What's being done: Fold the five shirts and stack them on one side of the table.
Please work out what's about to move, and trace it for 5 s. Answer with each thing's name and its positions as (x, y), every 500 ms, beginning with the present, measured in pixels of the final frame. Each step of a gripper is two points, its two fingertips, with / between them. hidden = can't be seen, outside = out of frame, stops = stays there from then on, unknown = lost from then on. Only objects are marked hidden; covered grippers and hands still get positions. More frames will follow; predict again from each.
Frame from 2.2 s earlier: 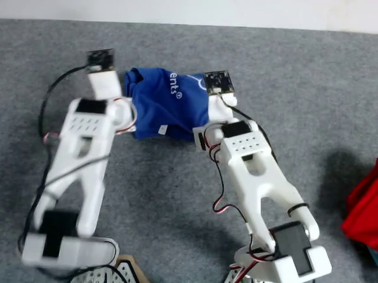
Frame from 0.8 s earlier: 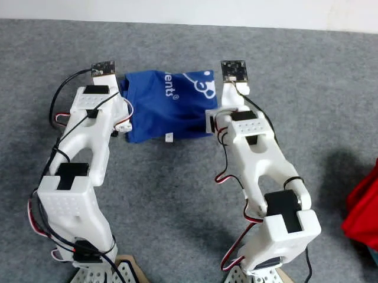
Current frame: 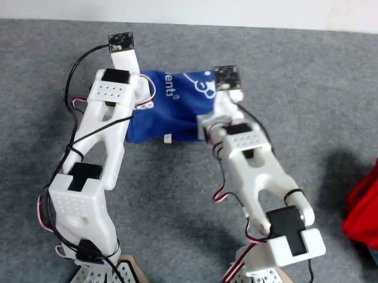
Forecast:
folded blue shirt: (169, 106) (169, 106) (169, 106) (169, 106) (169, 107) (169, 107) (169, 107) (169, 107) (169, 108) (189, 108) (226, 111)
left gripper: (131, 98)/(137, 97) (132, 100)/(137, 99) (132, 101)/(136, 101) (133, 103)/(136, 103) (133, 104)/(137, 104) (133, 105)/(137, 105) (133, 105)/(137, 105) (132, 100)/(137, 100) (127, 83)/(138, 82) (117, 94)/(128, 91) (108, 108)/(118, 104)
right gripper: (210, 118)/(219, 117) (203, 126)/(212, 125) (196, 135)/(206, 132) (200, 125)/(210, 124) (210, 104)/(220, 104) (213, 93)/(222, 94) (208, 98)/(212, 98) (211, 99)/(214, 99) (211, 99)/(214, 99) (233, 97)/(237, 97) (272, 96)/(276, 97)

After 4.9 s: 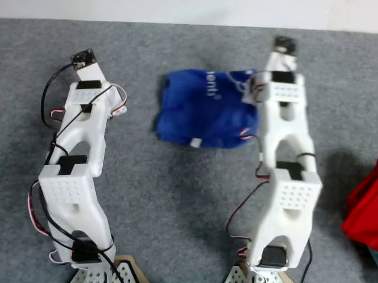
folded blue shirt: (209, 108) (297, 119) (376, 149) hidden (377, 192) (375, 203) (375, 205) stops
left gripper: (108, 108)/(118, 104) (108, 108)/(118, 104) (108, 108)/(118, 104) (109, 108)/(119, 104) (109, 108)/(119, 104) (109, 108)/(119, 104) (109, 108)/(119, 104) (104, 104)/(115, 99) (79, 94)/(91, 89) (53, 114)/(66, 111) (71, 139)/(76, 138)
right gripper: (255, 94)/(259, 96) (341, 100)/(344, 103) outside outside outside outside outside outside (269, 111)/(274, 110) (246, 136)/(251, 136) (234, 166)/(239, 165)

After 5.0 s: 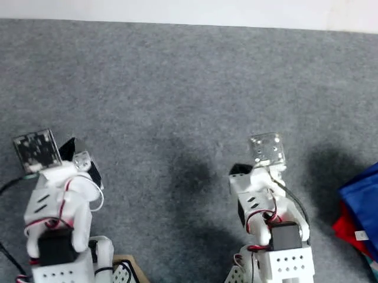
left gripper: (71, 139)/(76, 138) (98, 161)/(103, 159) (104, 189)/(111, 187) (96, 200)/(103, 198) (93, 202)/(100, 199) stops
right gripper: (234, 166)/(239, 165) (260, 197)/(264, 198) (261, 208)/(266, 208) (257, 204)/(262, 205) (250, 193)/(255, 192) stops

